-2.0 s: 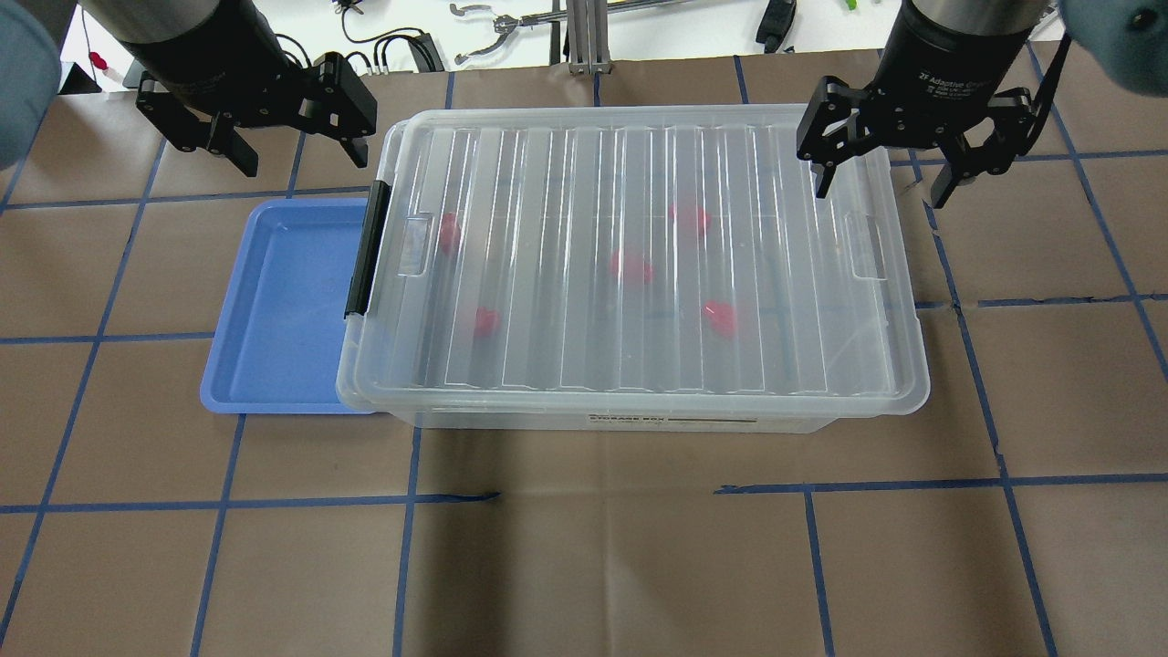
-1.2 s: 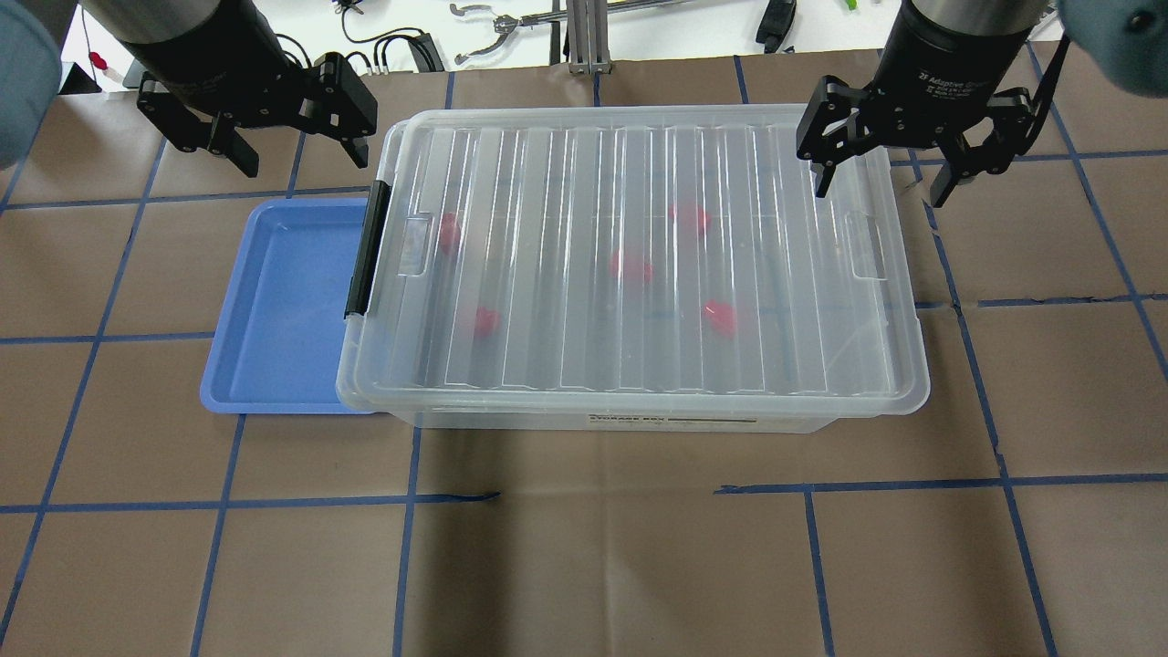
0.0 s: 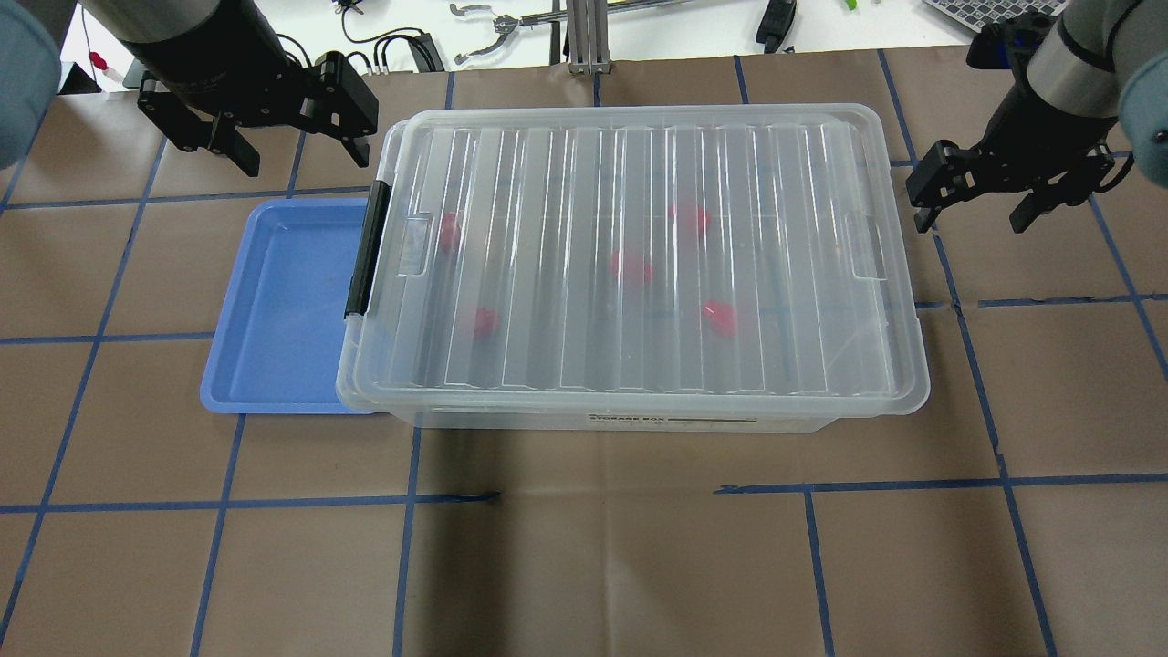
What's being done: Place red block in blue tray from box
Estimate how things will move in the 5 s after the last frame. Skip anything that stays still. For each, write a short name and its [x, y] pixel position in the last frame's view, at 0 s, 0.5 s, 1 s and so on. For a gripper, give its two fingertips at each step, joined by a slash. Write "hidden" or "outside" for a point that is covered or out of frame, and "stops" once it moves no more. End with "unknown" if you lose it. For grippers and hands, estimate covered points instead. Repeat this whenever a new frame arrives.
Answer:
clear plastic box lid: [639, 250] [639, 250] [639, 250] [639, 250] [644, 250] [660, 250] [691, 250] [718, 250] [744, 250] [776, 250] [793, 250]
robot's left gripper: [260, 166]/[361, 158] [260, 167]/[361, 158] [260, 167]/[361, 158] [260, 166]/[360, 157] [260, 166]/[360, 157] [259, 166]/[360, 158] [259, 166]/[360, 157] [259, 166]/[360, 158] [259, 166]/[360, 158] [267, 164]/[365, 172] [275, 156]/[360, 191]
robot's right gripper: [921, 224]/[1010, 224] [912, 246]/[998, 251] [896, 264]/[979, 269] [888, 274]/[969, 276] [896, 282]/[977, 281] [917, 279]/[999, 271] [942, 282]/[1027, 272] [974, 284]/[1060, 275] [1000, 284]/[1087, 273] [1032, 285]/[1120, 275] [1053, 281]/[1144, 269]

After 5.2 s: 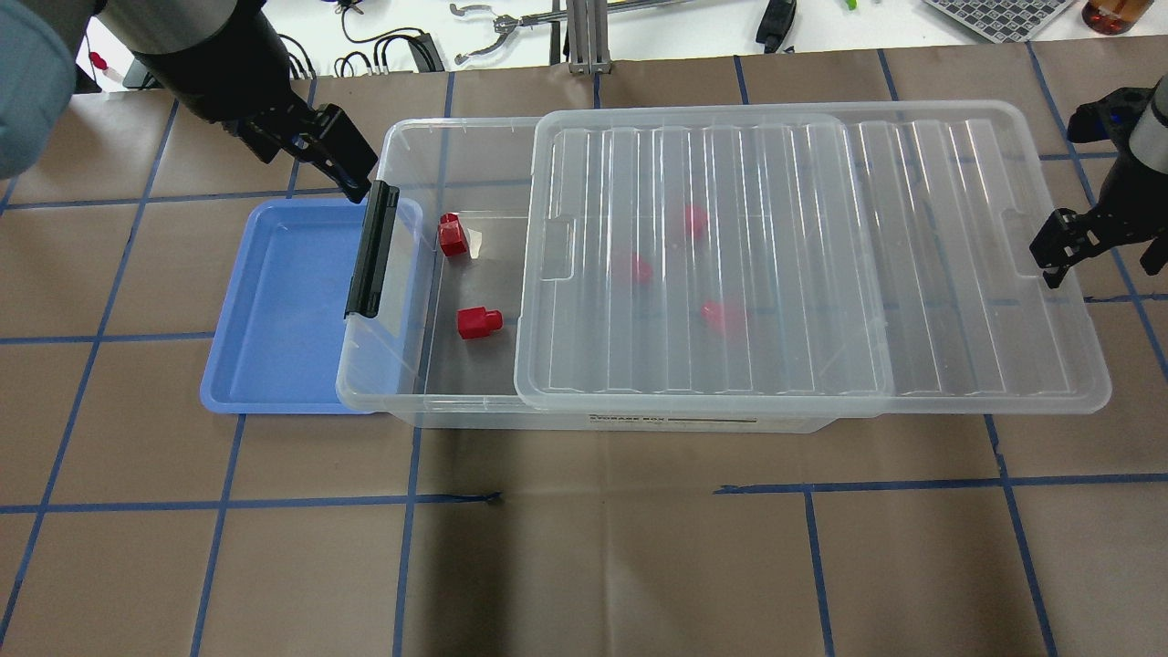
clear plastic box lid: [799, 250] [826, 250] stops
red block: [480, 323] [480, 323] [480, 323] [480, 323] [480, 323] [480, 323] [480, 323] [479, 319] [478, 312] [465, 269] [443, 227]
robot's left gripper: [281, 156]/[358, 199] [297, 167]/[339, 235] [323, 169]/[326, 246] [374, 164]/[372, 237] [417, 180]/[414, 246] [442, 218]/[440, 278] [457, 262]/[455, 320] [469, 283]/[466, 338] [474, 298]/[471, 323] [466, 273]/[464, 295] [436, 218]/[434, 242]
robot's right gripper: [1059, 280]/[1151, 268] [1078, 281]/outside [1086, 275]/outside [1095, 261]/outside [1027, 246]/[1131, 246] [920, 221]/[1025, 238] [824, 212]/[927, 235] [814, 205]/[919, 224] stops

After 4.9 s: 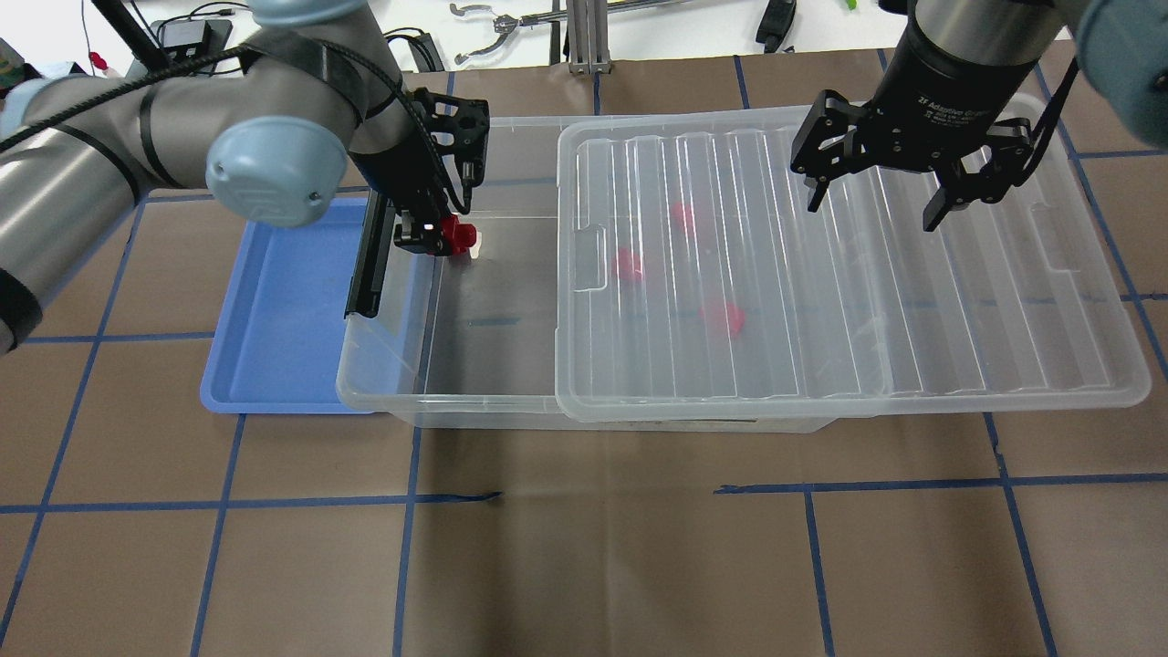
clear plastic box lid: [834, 250] [834, 250] [834, 250] [834, 250] [834, 250] [834, 250] [833, 250] [833, 250] [832, 250] [817, 248] [802, 247]
red block: [454, 235] [389, 215] [279, 219] [286, 253] [311, 301] stops
robot's left gripper: [447, 232]/[444, 256] [381, 199]/[379, 224] [275, 211]/[270, 234] [288, 259]/[282, 280] [310, 294]/[305, 315] [310, 278]/[302, 316] [284, 238]/[270, 296] [256, 190]/[240, 251] [232, 178]/[253, 233] [261, 189]/[321, 227] [287, 202]/[376, 214]
robot's right gripper: [815, 205]/[921, 223] [816, 203]/[920, 220] [898, 202]/[1003, 208] [1050, 218]/[1147, 217] [1153, 276]/outside outside [1159, 343]/outside [1147, 340]/outside [1141, 336]/outside [1123, 329]/outside [1099, 336]/outside

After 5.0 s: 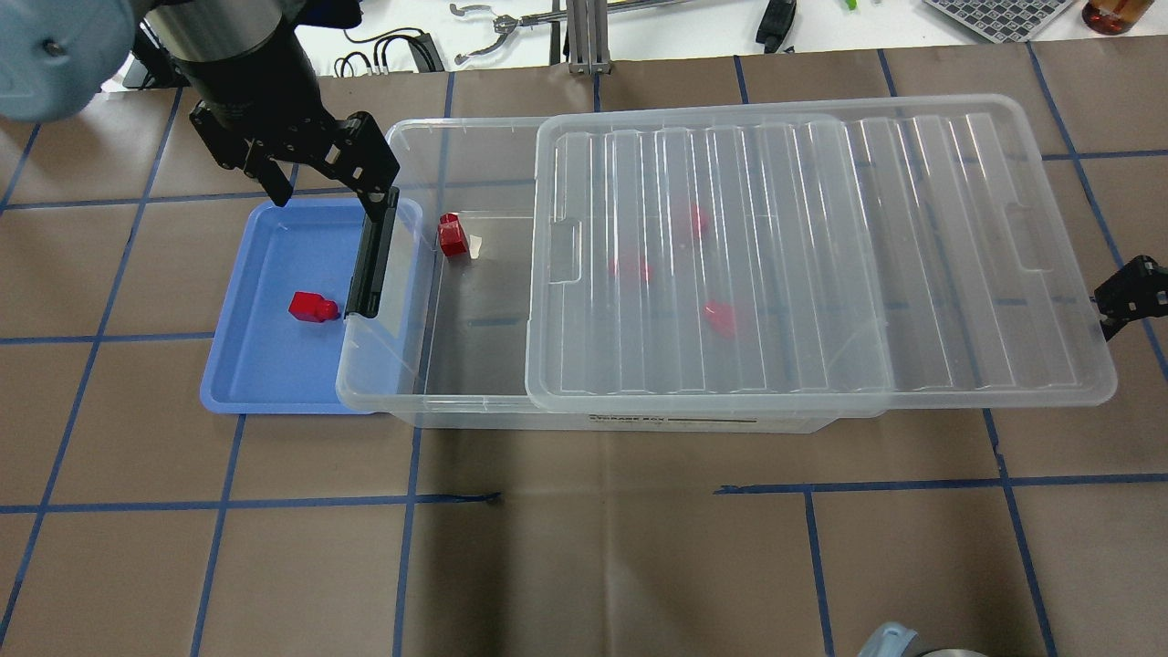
clear plastic box lid: [801, 246] [792, 243] [767, 243] [747, 243] [725, 243] [703, 243] [690, 243] [676, 243] [656, 243] [644, 243] [642, 243]
robot's left gripper: [285, 203]/[376, 215] [272, 197]/[370, 200] [271, 178]/[370, 175] [271, 175]/[371, 171] [271, 175]/[371, 171] [269, 176]/[369, 171] [271, 177]/[371, 171] [271, 176]/[370, 171] [269, 177]/[369, 172] [264, 176]/[364, 171] [261, 172]/[361, 167]
robot's right gripper: [1097, 336]/outside [1080, 339]/[1166, 361] [1061, 331]/[1147, 356] [1040, 327]/[1125, 352] [1013, 325]/[1098, 348] [990, 317]/[1071, 340] [968, 315]/[1049, 335] [954, 314]/[1035, 332] [933, 313]/[1014, 331] [922, 312]/[1003, 331] [929, 294]/[1011, 312]

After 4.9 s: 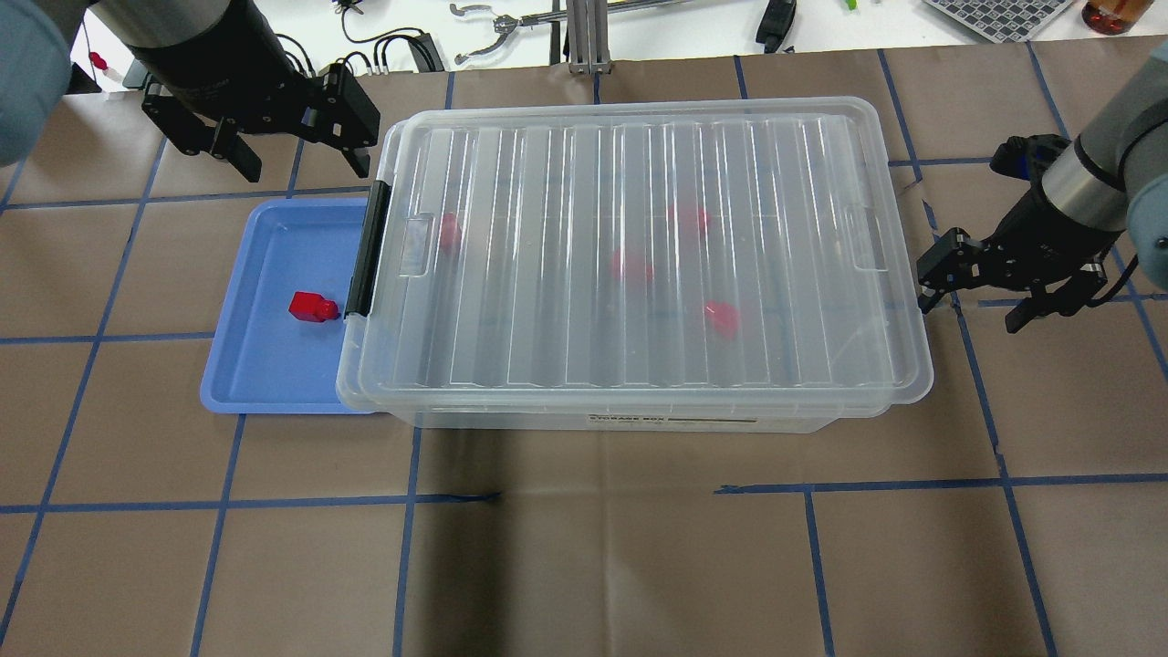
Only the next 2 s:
robot's right gripper: [924, 305]/[1005, 324] [931, 243]/[1018, 256] [865, 195]/[961, 206] [817, 192]/[919, 198] [818, 196]/[923, 199]

